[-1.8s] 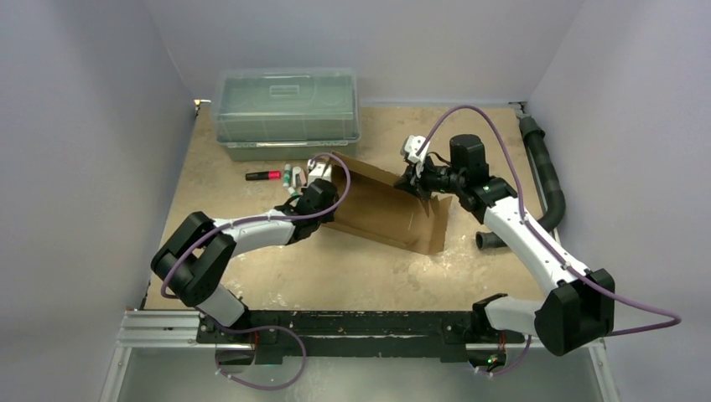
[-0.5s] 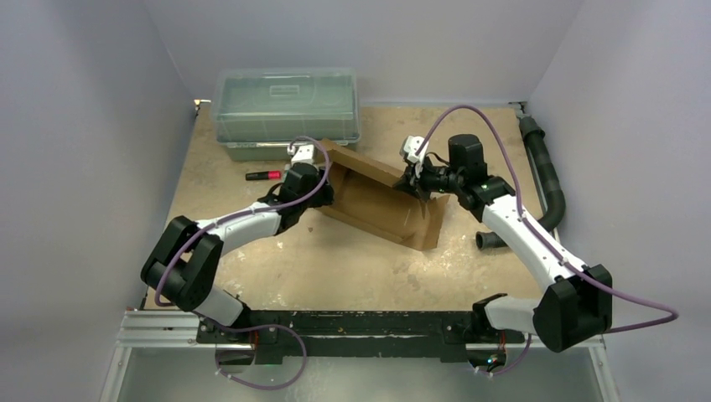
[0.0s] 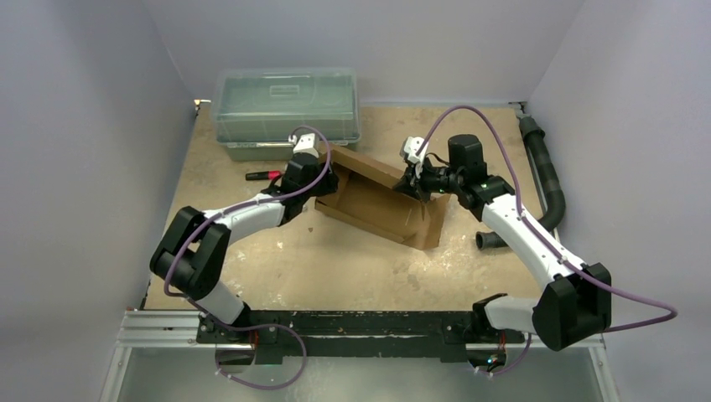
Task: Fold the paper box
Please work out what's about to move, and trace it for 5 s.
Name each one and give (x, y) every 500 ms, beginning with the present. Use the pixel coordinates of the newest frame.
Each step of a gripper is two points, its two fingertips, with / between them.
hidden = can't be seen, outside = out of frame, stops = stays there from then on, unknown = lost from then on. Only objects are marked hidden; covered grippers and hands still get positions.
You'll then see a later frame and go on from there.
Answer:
brown cardboard box: (381, 198) (383, 200) (383, 214) (381, 214) (378, 209) (375, 207) (376, 207) (378, 206) (379, 204) (380, 202) (382, 199)
robot's left gripper: (323, 180)/(337, 178) (329, 183)/(331, 183) (325, 209)/(327, 209) (323, 216)/(324, 216) (319, 223)/(321, 223) (318, 225)/(319, 225) (319, 216)/(326, 218) (323, 210)/(324, 210) (317, 215)/(326, 218) (314, 210)/(325, 211) (321, 199)/(335, 200)
robot's right gripper: (393, 188)/(393, 187) (393, 192)/(393, 191) (394, 202)/(400, 185) (397, 186)/(401, 178) (397, 167)/(400, 161) (400, 155)/(402, 152) (400, 167)/(400, 166) (398, 175)/(399, 174) stops

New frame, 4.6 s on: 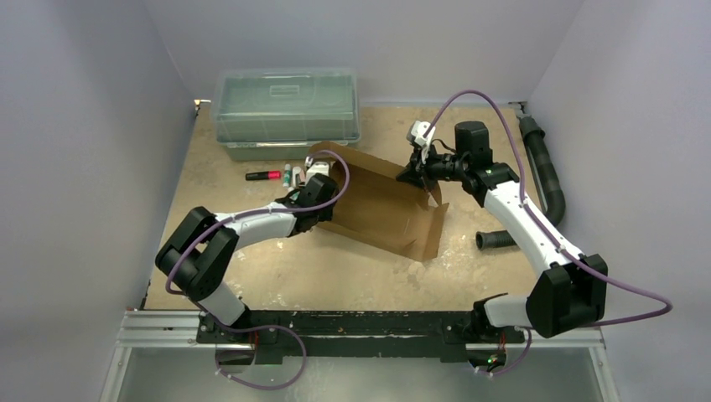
robot's left gripper: (314, 207)/(326, 208) (322, 198)/(337, 199) (323, 194)/(343, 194) (325, 191)/(346, 191) (322, 194)/(345, 195) (319, 191)/(337, 192) (316, 206)/(334, 207) (319, 215)/(321, 215) (320, 227)/(321, 228) stops
robot's right gripper: (398, 176)/(398, 176) (398, 176)/(398, 176) (398, 176)/(398, 175) (397, 176)/(398, 176) (397, 185)/(397, 184) (401, 197)/(401, 196) (401, 193)/(401, 192) (401, 191)/(402, 186) (399, 170)/(413, 152) (402, 160)/(412, 145) (410, 152)/(420, 141)

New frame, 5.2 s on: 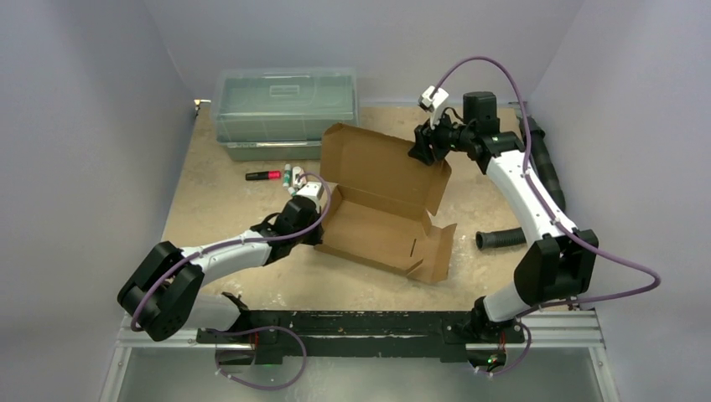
brown cardboard box: (384, 201) (384, 195) (383, 188) (382, 183) (380, 180) stops
robot's left gripper: (321, 231)/(322, 231) (323, 229)/(324, 229) (323, 230)/(324, 231) (323, 229)/(324, 229) (323, 229)/(325, 229) (322, 222)/(332, 222) (321, 209)/(335, 208) (329, 211)/(330, 211) (323, 208)/(329, 209) (318, 208)/(329, 210) (314, 203)/(333, 205)
robot's right gripper: (410, 152)/(421, 140) (418, 151)/(437, 134) (433, 144)/(457, 127) (427, 173)/(451, 162) (432, 164)/(433, 164) (433, 162)/(434, 162) (431, 162)/(432, 162) stops

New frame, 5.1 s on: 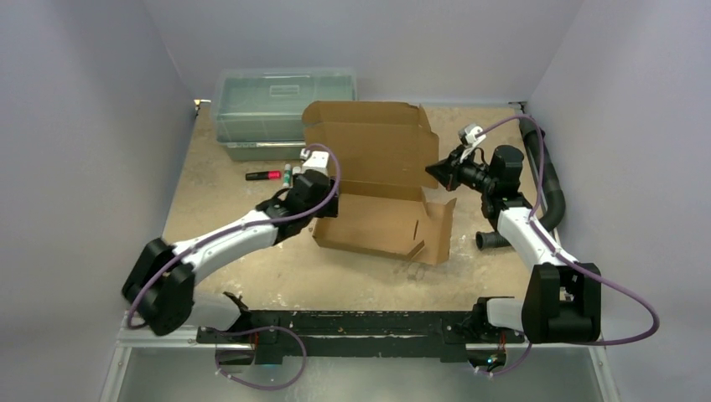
robot's left gripper: (313, 199)/(334, 201) (293, 216)/(314, 214) (297, 216)/(317, 214) (290, 199)/(318, 195) (302, 162)/(325, 163) (313, 156)/(329, 159) (326, 156)/(328, 156) (320, 172)/(321, 172) (312, 187)/(314, 188) stops
robot's right gripper: (427, 167)/(427, 166) (424, 174)/(433, 166) (440, 178)/(457, 163) (436, 211)/(452, 185) (436, 216)/(451, 190) (436, 217)/(451, 190) (436, 217)/(451, 191) (439, 209)/(458, 190) (441, 204)/(459, 196) (440, 202)/(444, 200) (437, 197)/(438, 196)

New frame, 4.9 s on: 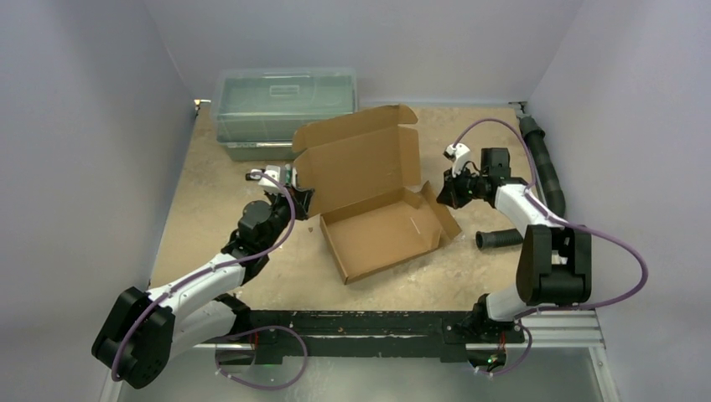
robot's left gripper: (312, 188)/(313, 189) (313, 185)/(314, 185) (307, 185)/(308, 185) (307, 185)/(308, 185) (308, 180)/(309, 180) (306, 183)/(307, 182) (306, 183)/(307, 183) (308, 180)/(309, 180) (314, 175)/(315, 175) (320, 182)/(322, 182) (324, 179)/(325, 179)
robot's right gripper: (437, 199)/(438, 199) (432, 195)/(433, 195) (430, 200)/(430, 200) (427, 204)/(427, 204) (421, 204)/(422, 203) (424, 209)/(424, 209) (420, 215)/(420, 215) (414, 211)/(414, 211) (406, 199)/(407, 198) (409, 221)/(409, 220) (404, 205)/(404, 204)

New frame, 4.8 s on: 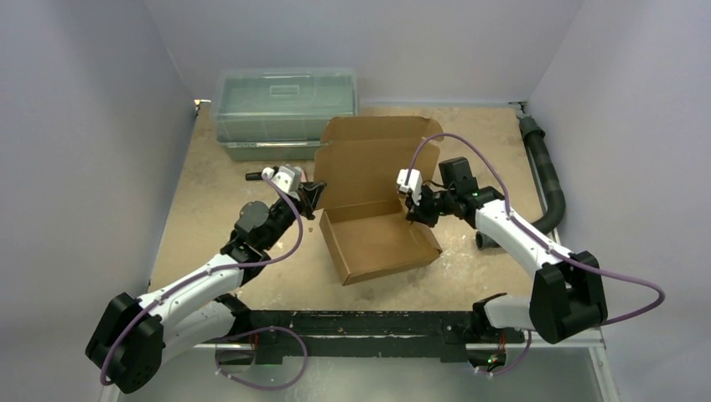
brown cardboard box: (377, 198) (377, 187) (379, 191) (379, 192) (380, 188) (382, 179) (381, 185) stops
robot's right gripper: (405, 217)/(406, 217) (406, 198)/(406, 197) (408, 216)/(410, 211) (422, 215)/(433, 200) (429, 201)/(429, 200) (424, 187)/(424, 186) (418, 195)/(418, 195) (411, 204)/(412, 202) (405, 215)/(408, 209) (407, 217)/(414, 206) (408, 219)/(414, 212)

